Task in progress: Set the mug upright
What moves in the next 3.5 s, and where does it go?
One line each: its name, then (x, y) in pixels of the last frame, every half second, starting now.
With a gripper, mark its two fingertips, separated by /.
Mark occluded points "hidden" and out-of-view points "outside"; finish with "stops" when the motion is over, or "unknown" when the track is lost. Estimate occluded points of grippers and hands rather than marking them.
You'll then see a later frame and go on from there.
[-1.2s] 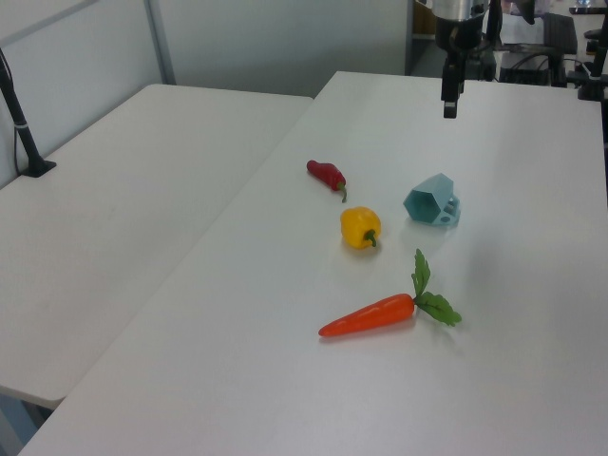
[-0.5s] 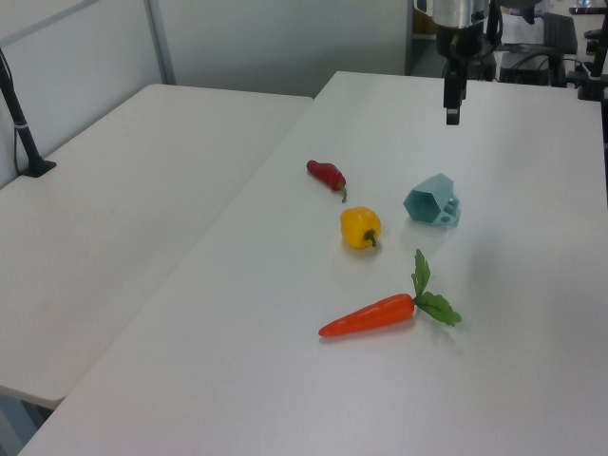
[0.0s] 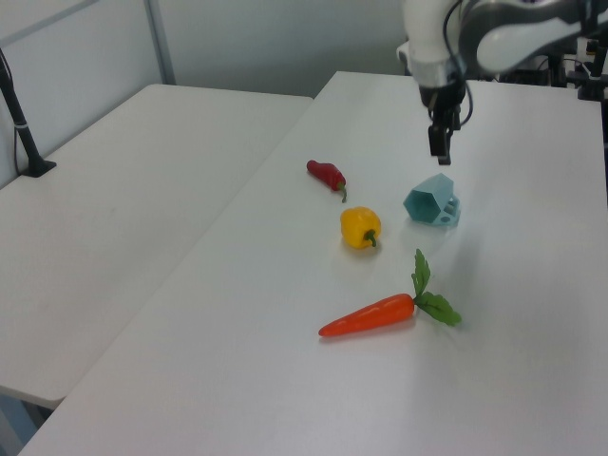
teal faceted mug: (432, 200) (432, 200) (432, 200) (436, 190) (444, 173) (448, 176) (420, 199) (422, 216)
gripper: (454, 131)/(444, 162) (448, 162)/(434, 199) (443, 175)/(428, 213) (448, 182)/(440, 206) (450, 160)/(449, 163) (449, 167)/(448, 169) (421, 191)/(420, 193) (424, 189)/(419, 199)

